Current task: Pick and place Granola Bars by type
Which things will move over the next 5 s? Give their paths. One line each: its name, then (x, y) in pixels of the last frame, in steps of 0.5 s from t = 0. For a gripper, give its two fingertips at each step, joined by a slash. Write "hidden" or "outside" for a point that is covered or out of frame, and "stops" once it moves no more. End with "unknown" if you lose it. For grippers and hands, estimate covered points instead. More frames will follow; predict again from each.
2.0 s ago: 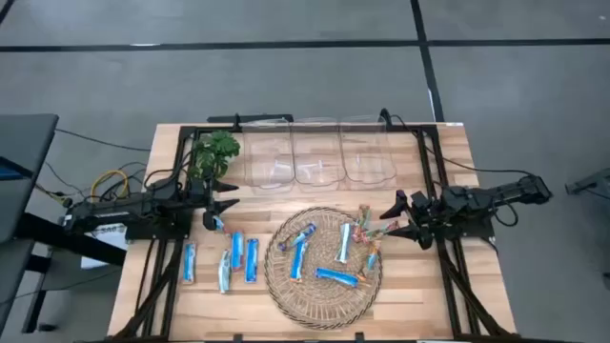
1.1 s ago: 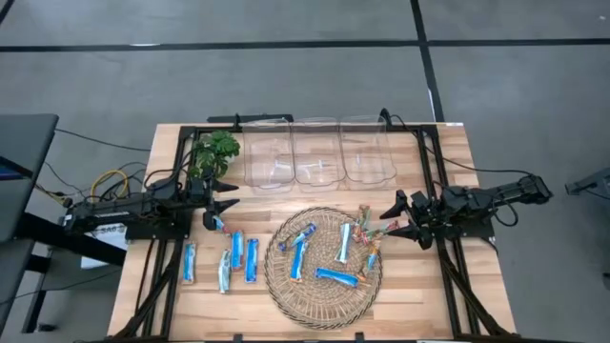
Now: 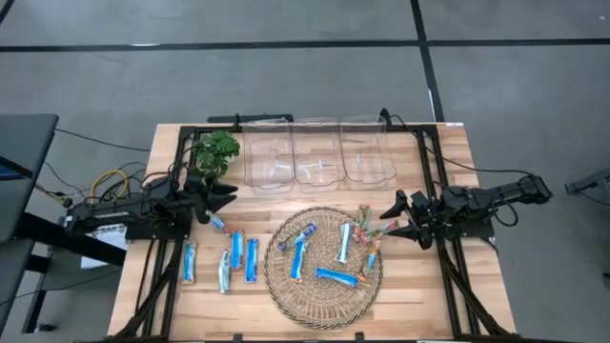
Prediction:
blue granola bar with red ends: (216, 221) (216, 221) (216, 221) (216, 221) hidden hidden hidden hidden hidden hidden (257, 229)
robot's left gripper: (238, 190)/(237, 197) (239, 201)/(236, 211) (245, 204)/(245, 214) (248, 203)/(249, 215) (231, 215)/(227, 225) (217, 218)/(212, 229) (223, 221)/(219, 231) (223, 225)/(220, 233) (225, 229)/(224, 232) (246, 232)/(245, 235) (260, 231)/(259, 234)

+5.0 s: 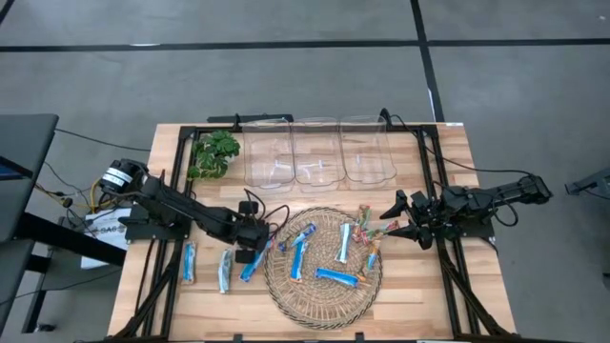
blue granola bar with red ends: (257, 229) hidden (306, 198) (305, 194) hidden (274, 158) (275, 160) hidden (276, 162) stops
robot's left gripper: (260, 231)/(259, 234) (275, 216)/(275, 218) (311, 200)/(312, 202) (312, 187)/(313, 189) (271, 142)/(273, 143) (271, 140)/(272, 141) (272, 142)/(275, 145) (283, 143)/(289, 149) (315, 191)/(314, 200) (292, 239)/(290, 248) (265, 248)/(264, 257)

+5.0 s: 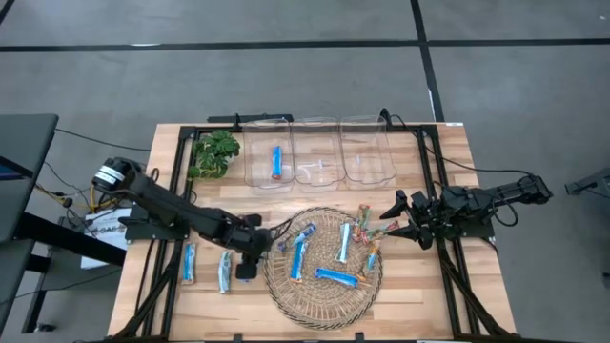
blue granola bar with red ends: hidden (254, 238) (254, 237) (254, 236) (277, 235) (296, 202) (288, 168) hidden hidden (271, 182) (271, 182)
robot's left gripper: (265, 248)/(264, 257) (249, 238)/(249, 247) (247, 239)/(248, 248) (249, 238)/(249, 242) (273, 241)/(273, 244) (298, 204)/(299, 207) (274, 165)/(277, 167) (270, 158)/(272, 160) (265, 154)/(272, 160) (276, 162)/(282, 170) (302, 213)/(301, 224)

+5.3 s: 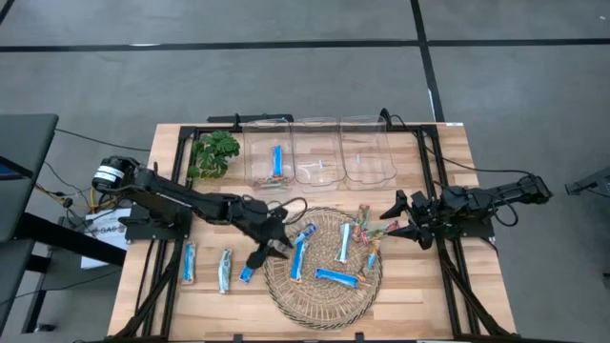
robot's left gripper: (293, 248)/(289, 258) (264, 255)/(264, 264) (230, 254)/(228, 265) (203, 250)/(207, 258) (190, 261)/(197, 268) (185, 261)/(191, 268) (184, 263)/(189, 268) (185, 263)/(192, 269) (183, 262)/(189, 267) (189, 265)/(191, 267) (222, 257)/(223, 259)

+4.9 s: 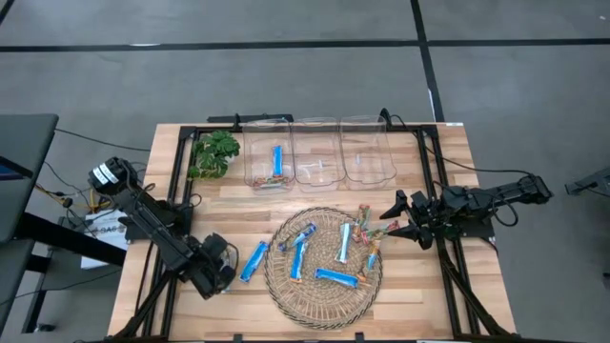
blue granola bar with orange ends: hidden hidden (268, 203) (274, 192) (284, 172) (303, 151) (317, 147) (313, 155) hidden hidden (317, 164)
robot's left gripper: (217, 261)/(218, 263) (242, 236)/(244, 237) (268, 212)/(270, 214) (280, 191)/(282, 192) (290, 174)/(292, 176) (306, 149)/(308, 151) (320, 148)/(321, 150) (314, 152)/(315, 156) (312, 150)/(315, 160) (329, 170)/(330, 183) (320, 242)/(316, 255)

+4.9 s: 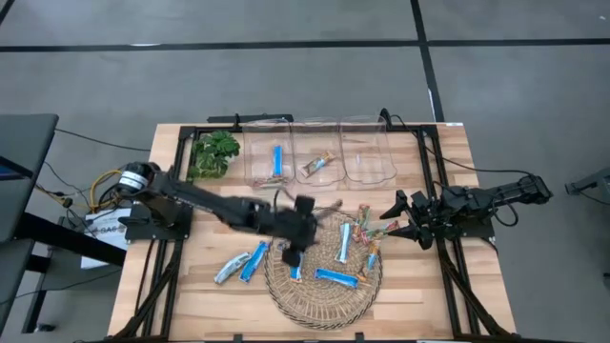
robot's left gripper: (324, 228)/(321, 241) (304, 274)/(299, 288) (268, 261)/(269, 274) (242, 265)/(246, 277) (224, 260)/(227, 270) (227, 260)/(231, 270) (228, 261)/(231, 269) (233, 260)/(234, 260) (241, 248)/(241, 248) (234, 249)/(236, 253) (236, 243)/(242, 253)

